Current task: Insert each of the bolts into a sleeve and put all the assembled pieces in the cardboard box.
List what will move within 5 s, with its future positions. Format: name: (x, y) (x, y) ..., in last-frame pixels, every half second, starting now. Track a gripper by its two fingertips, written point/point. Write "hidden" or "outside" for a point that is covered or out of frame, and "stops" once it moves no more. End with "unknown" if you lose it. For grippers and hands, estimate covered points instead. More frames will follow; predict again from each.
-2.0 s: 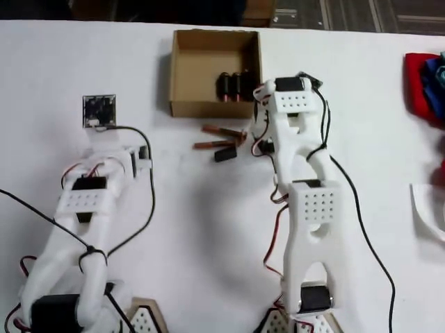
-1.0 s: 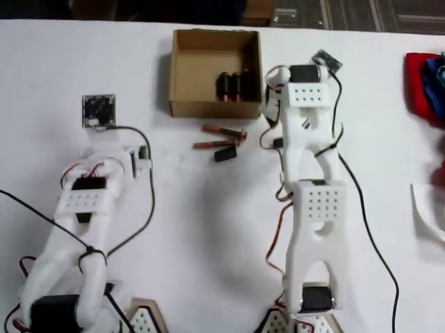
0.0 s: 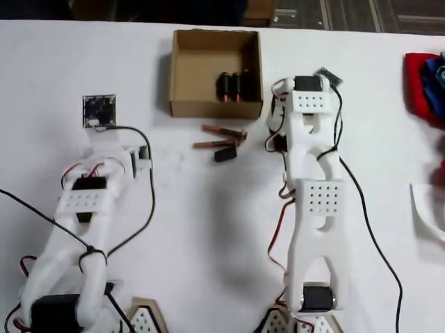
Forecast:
copper bolt: (225, 132) (225, 132) (225, 132) (225, 132) (225, 132) (225, 132) (225, 132) (225, 132) (225, 131) (225, 126) (226, 122)
left gripper: (117, 173)/(124, 173) (117, 173)/(124, 173) (117, 173)/(124, 173) (117, 173)/(124, 173) (117, 173)/(124, 173) (133, 173)/(140, 175) (167, 167)/(174, 174) (181, 150)/(192, 163) (195, 139)/(207, 154) (196, 139)/(205, 154) (197, 139)/(203, 153)
right gripper: (290, 135)/(280, 148) (279, 141)/(268, 153) (267, 147)/(257, 158) (268, 147)/(259, 155) (277, 141)/(268, 148) (290, 149)/(281, 154) (307, 173)/(298, 175) (313, 179)/(304, 180) stops

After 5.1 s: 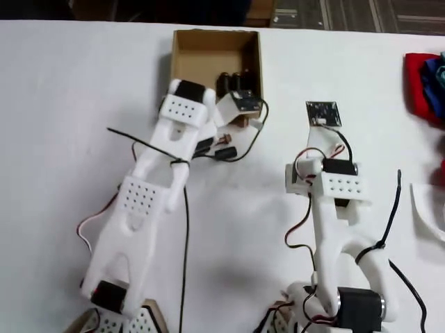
copper bolt: (210, 146) (190, 166) (181, 186) (181, 188) (182, 188) hidden hidden hidden hidden (159, 92) (184, 94)
left gripper: (197, 139)/(203, 153) (177, 157)/(180, 171) (167, 178)/(170, 194) (176, 180)/(182, 196) (185, 180)/(192, 193) (180, 165)/(186, 174) (157, 146)/(163, 151) (135, 134)/(143, 136) (142, 119)/(153, 118) (149, 103)/(162, 100) (177, 99)/(191, 96)
right gripper: (314, 182)/(305, 182) (314, 182)/(305, 182) (314, 182)/(305, 182) (314, 182)/(305, 182) (321, 182)/(312, 181) (326, 182)/(317, 180) (320, 183)/(311, 182) (303, 179)/(293, 180) (281, 165)/(270, 167) (259, 151)/(246, 155) (250, 147)/(236, 152)

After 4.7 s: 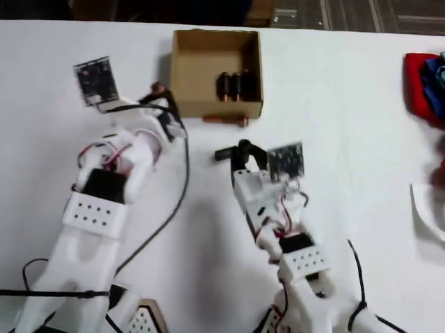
copper bolt: (159, 92) (200, 96) (242, 99) (244, 104) (249, 134) hidden (245, 154) (248, 119) (249, 60) (233, 41) (219, 65)
black sleeve: (244, 147) hidden hidden hidden hidden hidden (245, 157) (248, 123) (252, 76) hidden hidden
left gripper: (152, 97)/(165, 92) (193, 101)/(208, 99) (235, 105)/(250, 105) (236, 108)/(252, 109) (242, 134)/(254, 139) (234, 142)/(245, 162) (169, 115)/(207, 125) (127, 127)/(162, 130) (108, 161)/(122, 159) (113, 173)/(125, 172) (117, 173)/(128, 173)
right gripper: (250, 146)/(237, 150) (250, 148)/(236, 153) (249, 150)/(235, 156) (252, 151)/(238, 157) (252, 152)/(238, 157) (252, 153)/(238, 159) (252, 156)/(238, 160) (255, 122)/(242, 125) (255, 65)/(243, 67) (239, 47)/(227, 49) (225, 70)/(214, 72)

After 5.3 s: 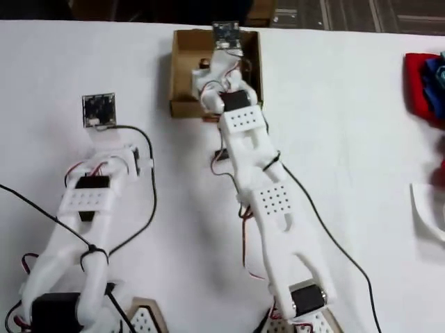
copper bolt: (205, 67) (210, 69) (213, 72) (213, 74) (207, 80) (193, 94) stops
left gripper: (117, 173)/(128, 173) (117, 173)/(128, 173) (117, 173)/(128, 173) (117, 173)/(128, 173) (117, 173)/(128, 173) (117, 173)/(128, 173) (117, 173)/(128, 173) (117, 173)/(128, 173) (117, 173)/(128, 173) (116, 159)/(127, 159) (92, 161)/(104, 159)
right gripper: (211, 72)/(200, 74) (216, 74)/(205, 76) (219, 77)/(208, 79) (219, 79)/(208, 81) (223, 78)/(208, 80) (233, 74)/(209, 78) (225, 78)/(202, 81) (243, 92)/(219, 96) (235, 123)/(215, 133) (244, 136)/(226, 145) (246, 136)/(229, 147)

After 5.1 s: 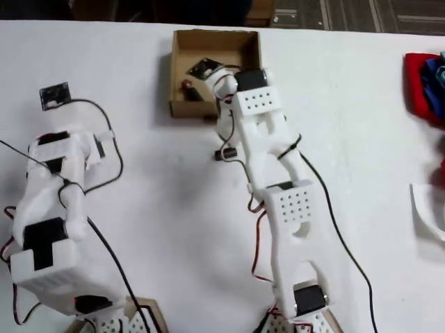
left gripper: (85, 164)/(96, 160) (85, 165)/(97, 161) (86, 165)/(97, 162) (86, 165)/(97, 162) (86, 165)/(97, 162) (86, 165)/(97, 162) (86, 167)/(97, 164) (86, 167)/(97, 164) (119, 155)/(129, 156) (159, 140)/(168, 146) (195, 127)/(202, 139)
right gripper: (245, 135)/(229, 146) (238, 141)/(224, 155) (237, 145)/(225, 160) (237, 149)/(226, 164) (234, 140)/(220, 154) (234, 142)/(220, 155) (234, 144)/(223, 154) (231, 148)/(223, 157) (262, 150)/(254, 158) (301, 151)/(293, 158) (334, 155)/(326, 161)

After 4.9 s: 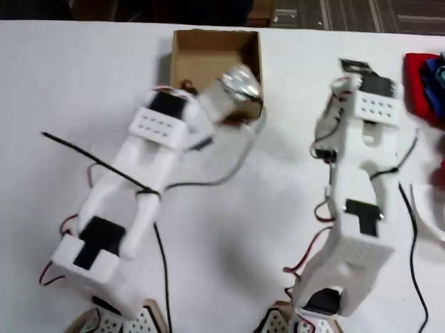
left gripper: (191, 128)/(199, 139) (211, 127)/(215, 139) (224, 124)/(225, 137) (223, 120)/(224, 133) (222, 117)/(223, 130) (221, 120)/(221, 133) (222, 123)/(222, 136) stops
right gripper: (332, 152)/(325, 158) (339, 168)/(332, 174) (344, 179)/(337, 184) stops

